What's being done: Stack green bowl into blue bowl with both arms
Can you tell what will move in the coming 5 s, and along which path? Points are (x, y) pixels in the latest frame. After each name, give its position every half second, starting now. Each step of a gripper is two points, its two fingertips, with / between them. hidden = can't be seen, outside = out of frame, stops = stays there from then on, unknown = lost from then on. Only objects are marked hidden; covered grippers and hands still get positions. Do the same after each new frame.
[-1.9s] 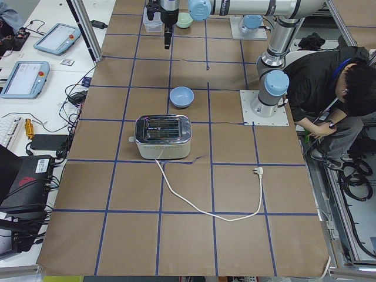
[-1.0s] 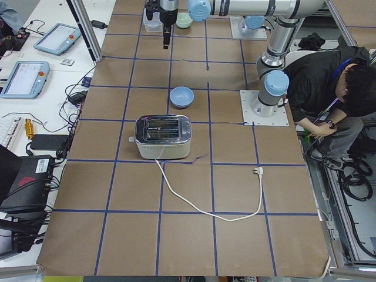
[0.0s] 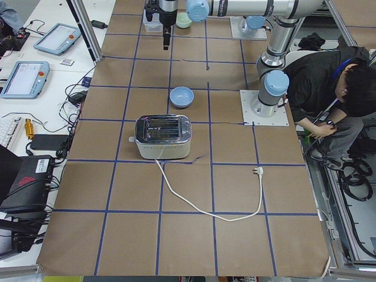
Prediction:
blue bowl: (182, 97) (182, 97) (182, 97) (182, 97) (182, 97) (182, 97) (182, 96) (183, 94) (181, 78) (179, 59) (180, 56)
robot's left gripper: (167, 51)/(166, 40) (167, 51)/(166, 40) (167, 51)/(167, 40) (168, 51)/(168, 40) (174, 73)/(175, 61) (182, 106)/(182, 93) (186, 112)/(186, 100) (185, 107)/(185, 106) (181, 90)/(181, 90) (184, 67)/(183, 66) (186, 61)/(186, 61)
robot's right gripper: outside outside outside outside outside outside outside outside (183, 5)/outside (183, 13)/(182, 8) (185, 19)/(184, 14)

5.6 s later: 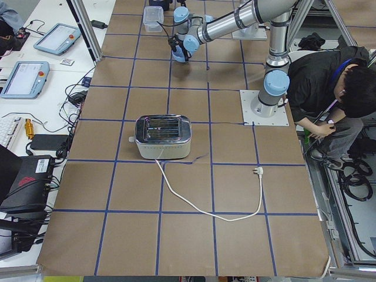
green bowl: (183, 20) (184, 14) (183, 11) (177, 17) (172, 23) (175, 32) (179, 40) (181, 46) (182, 49) stops
robot's left gripper: (187, 62)/(187, 61) (188, 61)/(187, 60) (182, 61)/(179, 53) (171, 63)/(169, 52) (170, 51)/(170, 40) (168, 51)/(169, 39) (170, 51)/(171, 40) stops
robot's right gripper: (185, 21)/(185, 19) (184, 18)/(184, 18) (181, 7)/(181, 7) (176, 11)/(177, 11) (174, 26)/(174, 26) (181, 39)/(181, 38) (183, 44)/(183, 44) (182, 45)/(182, 45) (182, 47)/(183, 46) (177, 44)/(181, 40) (169, 30)/(173, 24)

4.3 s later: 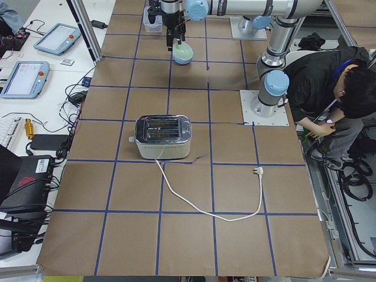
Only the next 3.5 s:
robot's right gripper: (179, 47)/(183, 44) (170, 36)/(175, 31) (166, 18)/(170, 12) (173, 3)/outside outside outside outside outside

